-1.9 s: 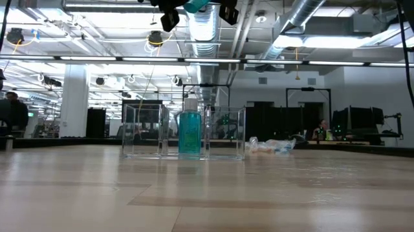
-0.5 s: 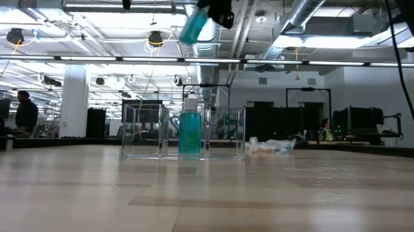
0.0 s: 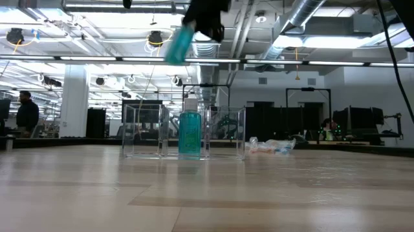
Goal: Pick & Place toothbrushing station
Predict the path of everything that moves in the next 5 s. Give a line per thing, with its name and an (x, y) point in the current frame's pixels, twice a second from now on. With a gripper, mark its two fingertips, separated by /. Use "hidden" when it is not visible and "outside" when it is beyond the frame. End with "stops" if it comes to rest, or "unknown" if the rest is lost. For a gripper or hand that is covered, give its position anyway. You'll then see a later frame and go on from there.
blue mouthwash bottle: (180, 42) (189, 78) (187, 85) (186, 90) (184, 87) (185, 91) (186, 104) (184, 106) stops
robot's right gripper: (187, 30)/(189, 38) (191, 59)/(193, 66) (190, 68)/(191, 75) (189, 73)/(191, 79) (188, 67)/(190, 73) (188, 70)/(191, 76) (188, 89)/(191, 94) (184, 88)/(187, 93) (183, 89)/(187, 93) (184, 88)/(187, 93) (183, 85)/(187, 92)

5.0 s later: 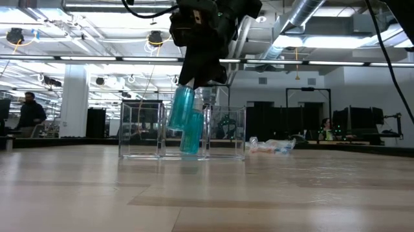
blue mouthwash bottle: (182, 105) (190, 125) (184, 125) stops
robot's left gripper: outside outside outside outside (178, 56)/(179, 52) (193, 86)/(195, 82) stops
robot's right gripper: (183, 85)/(187, 92) (181, 82)/(186, 92) (167, 60)/(172, 71) (168, 29)/(173, 38) (225, 60)/(232, 62) (239, 85)/(246, 87) (247, 117)/(255, 120) (247, 122)/(256, 124) (251, 128)/(260, 131) (251, 132)/(259, 134) (242, 143)/(252, 147)

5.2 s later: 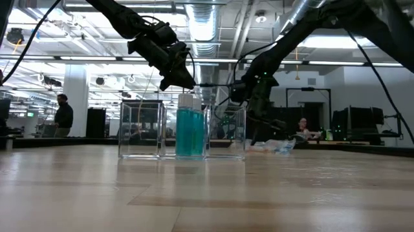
plastic-wrapped toothbrush: (249, 146) (249, 140) (217, 98) (204, 73) (191, 57) (179, 43) (170, 36) (163, 34) (162, 34) (161, 33) (159, 29)
robot's left gripper: (193, 87)/(194, 84) (193, 87)/(194, 84) (196, 79)/(197, 75) (186, 56)/(187, 53) (179, 34)/(178, 30) (179, 22)/(178, 18) (179, 20)/(178, 16) (181, 17)/(179, 8) (182, 15)/(180, 8) (181, 12)/(181, 10) (178, 14)/(177, 12)
robot's right gripper: (244, 144)/(251, 146) (241, 133)/(242, 134) (216, 89)/(216, 90) (203, 61)/(203, 62) (186, 38)/(186, 38) (183, 34)/(184, 34) (177, 24)/(177, 24) (176, 23)/(176, 23) (176, 22)/(176, 22) (174, 18)/(174, 18) (178, 13)/(180, 26)

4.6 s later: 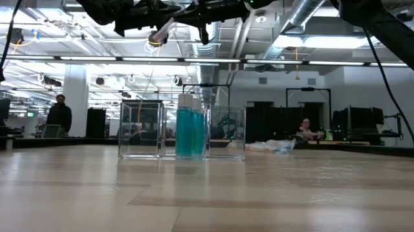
plastic-wrapped toothbrush: (161, 33) (158, 29) (155, 24) (154, 31) (154, 45) (151, 60) (149, 75) (150, 89) (150, 93) (151, 100) (153, 108)
robot's left gripper: (181, 12)/(181, 10) (175, 16)/(175, 14) (166, 2)/(165, 1) outside (164, 19)/(164, 16) (164, 19)/(164, 16) (163, 34)/(162, 32) (170, 51)/(169, 49) (171, 60)/(170, 57) (173, 56)/(170, 46) (169, 27)/(166, 9)
robot's right gripper: (174, 17)/(174, 18) (183, 13)/(185, 27) (207, 22)/(210, 33) (218, 12)/(220, 21) outside/(220, 3) outside outside outside outside outside outside

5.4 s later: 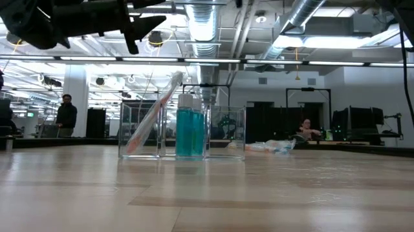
robot's left gripper: (167, 16)/(166, 0) (169, 19)/(170, 4) (171, 23)/(170, 8) (172, 30)/(172, 15) (172, 30)/(172, 16) (172, 32)/(172, 17) (172, 32)/(172, 18) (172, 34)/(172, 20) stops
robot's right gripper: outside (237, 54)/(243, 59) (237, 98)/(243, 103) (239, 113)/(246, 117) (241, 115)/(249, 119) (238, 114)/(245, 118) (240, 121)/(242, 123) (237, 132)/(237, 133) (237, 140)/(237, 140) (249, 142)/(249, 142) (230, 140)/(230, 140)

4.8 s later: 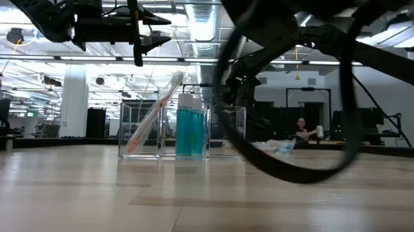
plastic-wrapped toothbrush: (248, 147) (243, 148) (243, 148) (243, 148) (243, 148) (243, 148) (243, 148) (242, 147) (223, 123) (198, 74) (182, 39)
robot's left gripper: (171, 38)/(172, 23) (172, 37)/(172, 23) (172, 37)/(172, 23) (172, 37)/(172, 23) (172, 38)/(172, 24) (172, 38)/(172, 24) (172, 38)/(172, 24) (172, 39)/(172, 25) (170, 41)/(171, 28) (161, 34)/(162, 22) (158, 9)/outside
robot's right gripper: (238, 142)/(238, 142) (216, 121)/(216, 121) (228, 122)/(236, 126) (235, 136)/(241, 138) (231, 136)/(239, 139) (228, 141)/(235, 144) (232, 145)/(238, 148) (234, 146)/(234, 146) (215, 117)/(215, 117) (194, 62)/(194, 62) (182, 22)/(182, 22)

